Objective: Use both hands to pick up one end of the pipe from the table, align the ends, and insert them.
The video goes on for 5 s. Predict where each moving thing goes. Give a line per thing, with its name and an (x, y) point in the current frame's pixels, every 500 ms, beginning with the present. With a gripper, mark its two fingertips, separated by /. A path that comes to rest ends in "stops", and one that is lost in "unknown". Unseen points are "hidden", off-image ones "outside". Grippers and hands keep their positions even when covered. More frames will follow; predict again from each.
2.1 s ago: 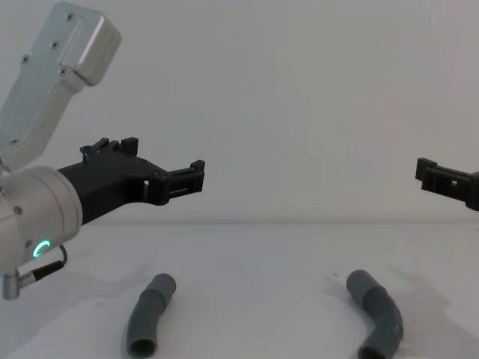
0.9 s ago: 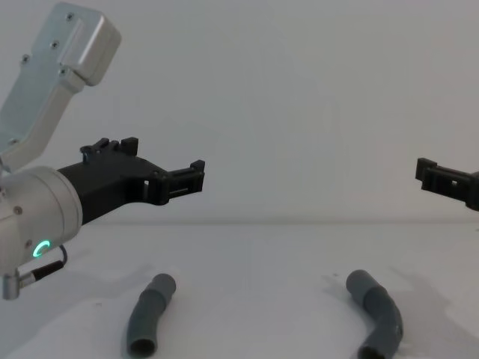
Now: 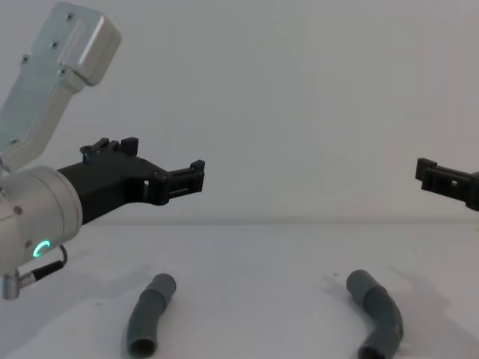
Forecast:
left gripper: (132, 147)/(199, 175) (129, 165)/(198, 192) (118, 218)/(190, 242) (109, 259)/(185, 281) (109, 271)/(185, 291) (112, 279)/(186, 297) (117, 283)/(189, 298) (122, 289)/(193, 304) (129, 288)/(198, 304) (134, 292)/(196, 307) (139, 296)/(193, 309)

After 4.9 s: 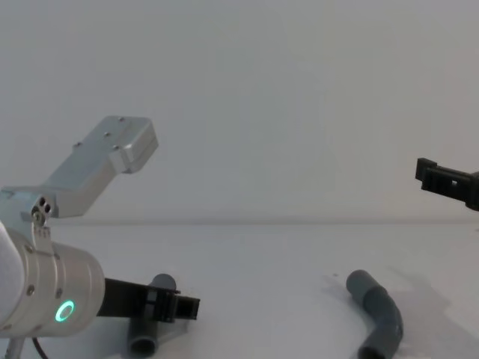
left gripper: (138, 295)/(195, 309) (144, 297)/(188, 308) (151, 299)/(182, 308) (155, 301)/(178, 307) stops
right gripper: (421, 171)/(478, 159) (418, 178)/(478, 164) (415, 185)/(478, 170) (402, 204)/(469, 188) (376, 242)/(446, 224) (360, 266)/(431, 251) (363, 281)/(431, 269) (357, 297)/(423, 285) (354, 308)/(419, 295) (351, 315)/(412, 302) (359, 316)/(400, 306)

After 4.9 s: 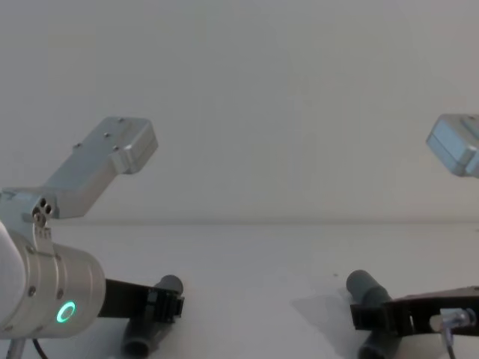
gray pipe with white connector: (152, 314) (152, 314) (152, 314) (152, 314) (152, 314) (152, 314) (152, 314) (152, 307) (152, 263) (163, 235) (168, 233)
gray pipe with open socket: (379, 313) (376, 316) (378, 316) (380, 316) (387, 303) (401, 268) (416, 234) (427, 207) (428, 191) (425, 207) (421, 229)
left gripper: (155, 301)/(178, 307) (155, 301)/(178, 307) (155, 301)/(178, 307) (155, 301)/(178, 307) (155, 301)/(178, 307) (155, 300)/(178, 307) (156, 300)/(179, 307) (156, 294)/(179, 301) (158, 251)/(178, 258) (175, 225)/(192, 231) (183, 223)/(199, 228)
right gripper: (356, 316)/(402, 306) (375, 316)/(391, 309) (377, 316)/(392, 309) (378, 315)/(392, 309) (384, 301)/(398, 294) (398, 266)/(411, 257) (412, 231)/(424, 219) (427, 205)/(438, 191) (433, 192)/(445, 177) (436, 211)/(445, 194) (434, 237)/(442, 218)

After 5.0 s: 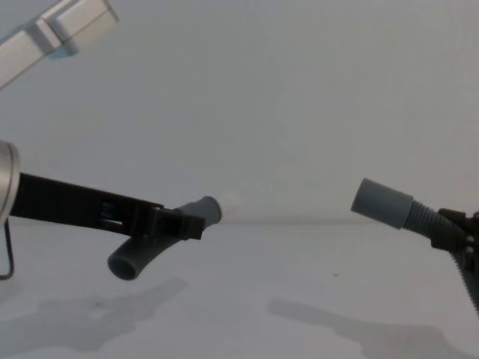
gray pipe with white connector: (168, 233) (168, 233) (178, 228) (191, 233) (203, 241) (207, 244) (208, 247) (209, 252) (205, 260) (196, 272) (196, 269)
gray pipe with open socket: (421, 229) (420, 234) (414, 242) (405, 249) (399, 252) (397, 257) (397, 261) (395, 264) (397, 268) (403, 274) (407, 284)
left gripper: (183, 223)/(199, 228) (186, 221)/(200, 227) (197, 216)/(209, 221) (211, 221)/(221, 226) (224, 229)/(233, 235) (228, 232)/(236, 237) (229, 235)/(237, 241) (230, 243)/(238, 248) (227, 253)/(234, 259) (219, 270)/(223, 275) (219, 268)/(223, 273)
right gripper: (434, 237)/(442, 218) (433, 245)/(440, 224) (424, 250)/(430, 227) (414, 257)/(419, 232) (407, 260)/(411, 236) (405, 265)/(410, 242) (405, 270)/(409, 246) (404, 272)/(408, 249) (408, 277)/(412, 254) (421, 285)/(423, 261) (430, 295)/(431, 271)

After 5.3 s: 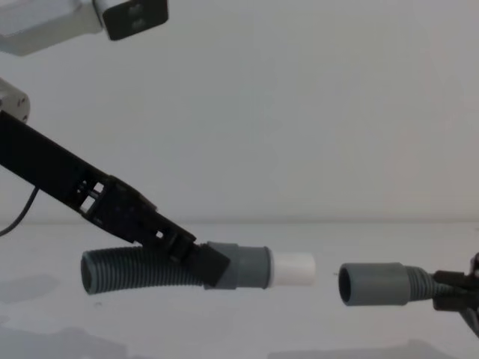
gray pipe with white connector: (196, 268) (198, 271) (201, 270) (203, 267) (204, 267) (202, 268) (204, 267) (209, 276) (208, 281) (206, 280) (203, 276)
gray pipe with open socket: (410, 290) (412, 285) (408, 286) (402, 288) (398, 286) (396, 282) (396, 291) (400, 287) (399, 281) (398, 277) (396, 274)
left gripper: (219, 266)/(223, 271) (221, 269)/(225, 274) (223, 269)/(227, 274) (225, 265)/(229, 271) (226, 265)/(229, 270) (225, 266)/(228, 271) (227, 264)/(231, 270) (232, 272)/(235, 278) (232, 275)/(236, 281) (231, 273)/(235, 279) (229, 269)/(233, 275)
right gripper: (436, 301)/(436, 277) (439, 295)/(440, 271) (435, 296)/(436, 271) (428, 298)/(429, 272) (421, 294)/(422, 269) (418, 290)/(418, 264) (417, 299)/(417, 273) (419, 294)/(419, 267) (419, 288)/(420, 261) (417, 284)/(418, 257) (414, 281)/(415, 254)

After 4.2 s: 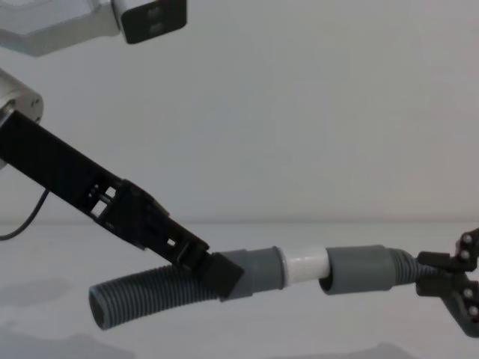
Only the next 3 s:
gray pipe with white connector: (207, 282) (205, 278) (202, 274) (203, 272) (209, 273) (216, 274) (219, 274)
gray pipe with open socket: (399, 279) (397, 276) (395, 273) (394, 271) (391, 272) stops
left gripper: (232, 275)/(236, 281) (230, 272)/(234, 277) (228, 268)/(232, 274) (229, 266)/(233, 272) (235, 266)/(239, 272) (241, 267)/(245, 273) (244, 267)/(249, 273)
right gripper: (419, 286)/(420, 259) (416, 283)/(417, 256) (413, 280)/(414, 253) (410, 279)/(410, 252) (407, 280)/(407, 253) (404, 281)/(404, 254) (402, 282)/(403, 255)

